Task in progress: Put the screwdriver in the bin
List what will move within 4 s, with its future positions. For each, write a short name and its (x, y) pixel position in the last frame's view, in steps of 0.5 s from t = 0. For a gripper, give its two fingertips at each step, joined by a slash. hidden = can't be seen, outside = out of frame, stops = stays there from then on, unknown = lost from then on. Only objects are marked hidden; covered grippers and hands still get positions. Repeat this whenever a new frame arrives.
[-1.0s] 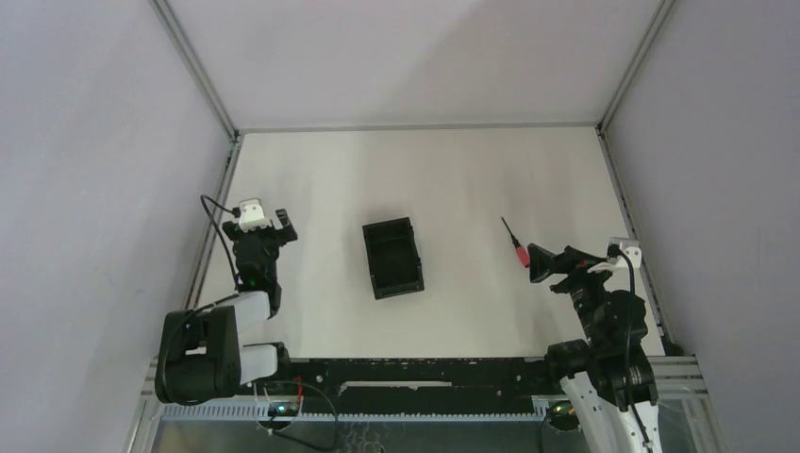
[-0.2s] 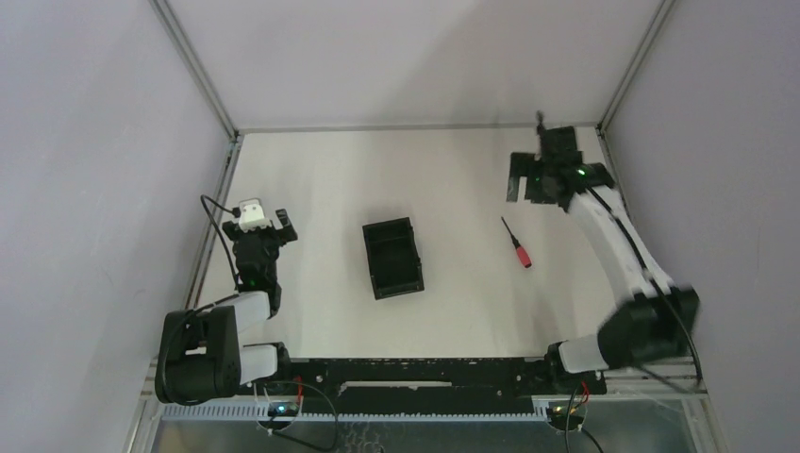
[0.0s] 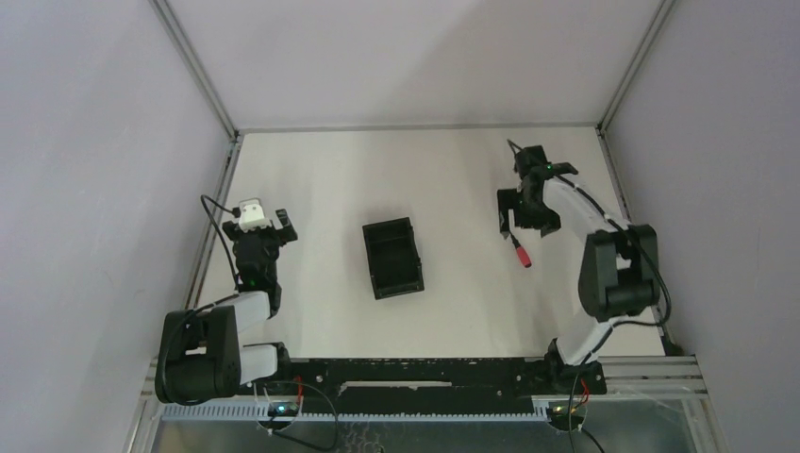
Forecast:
red-handled screwdriver: (516, 243) (514, 243) (520, 238) (452, 230) (387, 249) (394, 259) stops
right gripper: (505, 237)/(545, 234) (511, 250)/(520, 248) (517, 245)/(526, 243) (450, 238)/(459, 235) (387, 256)/(395, 251) (391, 263)/(399, 258) (380, 251)/(410, 238) (436, 271)/(460, 261) (477, 295)/(505, 293)

